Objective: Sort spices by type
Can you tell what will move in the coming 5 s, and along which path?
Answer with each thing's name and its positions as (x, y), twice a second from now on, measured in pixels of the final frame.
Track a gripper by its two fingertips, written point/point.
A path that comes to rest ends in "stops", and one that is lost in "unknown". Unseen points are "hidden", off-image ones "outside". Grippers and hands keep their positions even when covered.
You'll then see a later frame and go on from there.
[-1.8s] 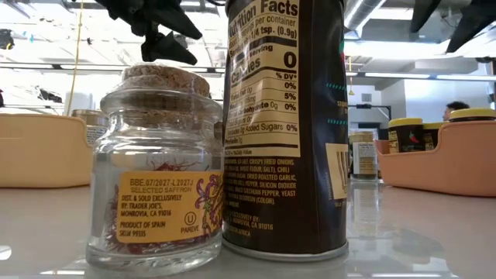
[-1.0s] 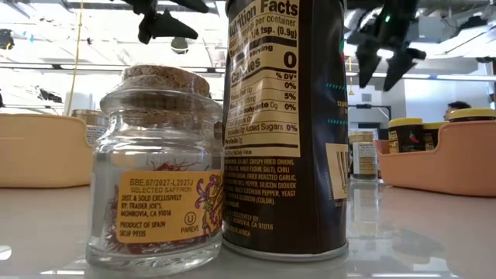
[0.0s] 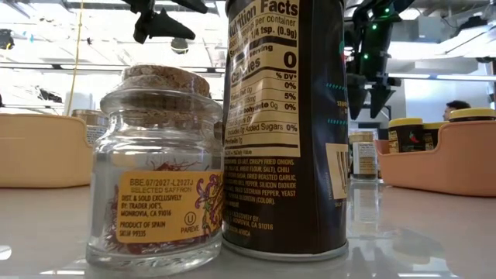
glass spice jar with gold lid: (363, 156) (363, 156) (363, 156) (363, 156) (362, 151) (355, 125) (347, 99) hidden (237, 23) (225, 11) (233, 14)
robot's left gripper: (196, 35)/(207, 12) (197, 35)/(207, 12) (196, 36)/(206, 13) (196, 37)/(206, 14) (196, 37)/(206, 15) (196, 37)/(206, 15) (196, 36)/(206, 15) (204, 29)/(212, 7) (213, 7)/outside (223, 16)/outside (237, 27)/(239, 7)
robot's right gripper: (352, 120)/(372, 119) (349, 120)/(371, 119) (350, 122)/(373, 122) (353, 134)/(376, 134) (350, 142)/(371, 142) (351, 150)/(368, 149) (339, 97)/(355, 101) (289, 24)/(302, 41) outside/(252, 21) outside/(241, 7) outside/(245, 10)

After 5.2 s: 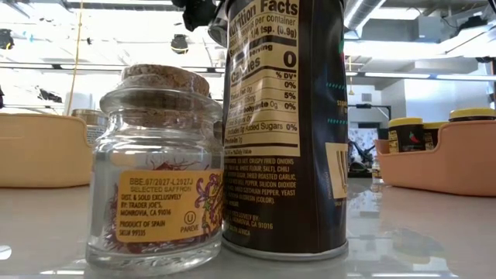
glass spice jar with gold lid: (236, 15) (227, 12) (228, 12) (229, 12) (230, 12) (227, 17) hidden hidden (205, 0) (211, 3) (212, 6)
robot's left gripper: (238, 27)/(240, 6) (239, 26)/(242, 3) (237, 30)/(241, 3) (238, 27)/(240, 7) (238, 27)/(240, 6) (235, 30)/(237, 9) outside outside (211, 4)/outside (214, 3)/outside (215, 2)/outside
robot's right gripper: outside/(246, 11) outside/(243, 8) outside/(244, 8) outside/(245, 10) outside/(245, 11) outside/(252, 17) outside/(321, 13) (274, 7)/(286, 39) (264, 16)/(274, 43) outside/(239, 28) outside/(209, 26)

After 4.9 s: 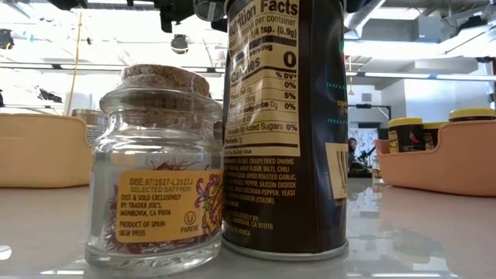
glass spice jar with gold lid: (212, 5) (212, 11) (213, 14) (216, 14) (219, 14) (220, 12) (219, 10) (219, 10) (219, 11) (219, 11) (213, 14)
robot's left gripper: (215, 1)/outside (216, 6)/outside (215, 13)/outside (215, 13)/outside (215, 19)/outside (194, 18)/outside outside (221, 8)/outside (216, 19)/outside (220, 23)/outside (221, 21)/outside
robot's right gripper: outside/(214, 26) outside/(202, 22) (197, 3)/(203, 26) (196, 3)/(202, 27) (202, 10)/(208, 32) (206, 13)/(212, 35) (206, 13)/(211, 35) (207, 17)/(212, 39) (208, 21)/(214, 42) (208, 21)/(214, 42) (207, 17)/(214, 42)

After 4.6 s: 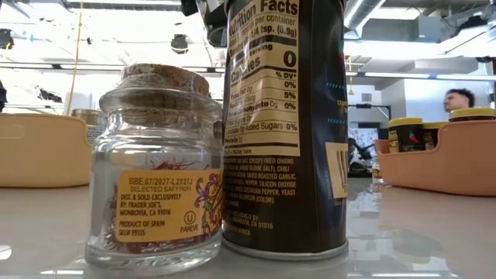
glass spice jar with gold lid: (219, 12) (211, 14) (204, 17) (174, 26) (127, 40) (84, 66) (45, 110) (44, 133) stops
robot's left gripper: (220, 22)/outside (221, 21)/outside (219, 24)/(223, 2) (182, 24)/(187, 6) (130, 32)/(139, 17) (91, 80)/(108, 68) (57, 119)/(77, 115) (51, 141)/(73, 140) (45, 139)/(67, 139) (49, 137)/(72, 135) (48, 143)/(72, 140)
robot's right gripper: (208, 21)/(214, 42) (207, 16)/(214, 43) (211, 26)/(217, 48) (248, 82)/(256, 101) (243, 75)/(250, 96) (243, 75)/(249, 95) (243, 75)/(249, 95) (242, 74)/(249, 95) stops

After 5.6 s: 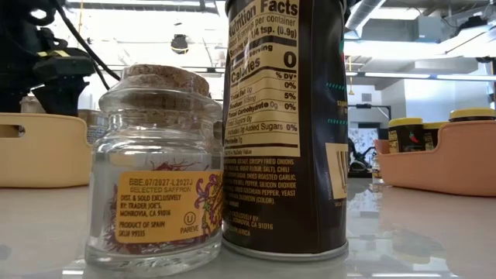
robot's left gripper: (43, 145)/(73, 141) (47, 129)/(78, 123) (50, 92)/(77, 88) (58, 86)/(73, 82) (73, 84)/(88, 74) (94, 78)/(110, 62) (118, 83)/(126, 76) (120, 68)/(114, 54) (117, 62)/(104, 45) (117, 63)/(103, 48) (116, 64)/(102, 49)
robot's right gripper: (242, 71)/(247, 93) (242, 71)/(247, 93) (241, 70)/(248, 93) (241, 70)/(248, 93) (238, 68)/(247, 94) (228, 56)/(237, 84) (221, 43)/(238, 69) (240, 17)/(270, 48) outside/(301, 19) outside outside/(267, 5)

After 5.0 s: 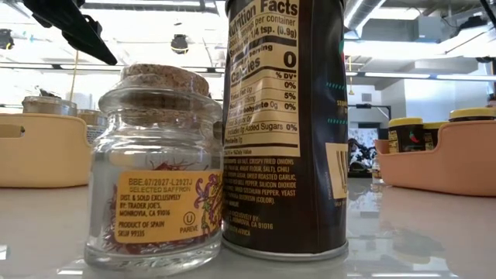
brown seasoning canister with yellow lid: (285, 120) (285, 120) (284, 120) (277, 120) (300, 112) (406, 76) (436, 52) (451, 80) (443, 116) (437, 137) (437, 144)
robot's left gripper: (116, 64)/(102, 49) (114, 65)/(100, 48) (113, 65)/(98, 47) (113, 65)/(99, 47) (113, 65)/(99, 47) (113, 65)/(99, 46) (113, 65)/(101, 45) (117, 63)/(110, 44) stops
robot's right gripper: outside/(267, 5) outside/(340, 14) outside/(284, 77) (284, 21)/(283, 75) (288, 35)/(291, 73) (393, 8)/(392, 35) (431, 20)/(437, 32) (445, 50)/(465, 55) (422, 89)/(441, 91) (422, 114)/(441, 114) (425, 119)/(444, 119)

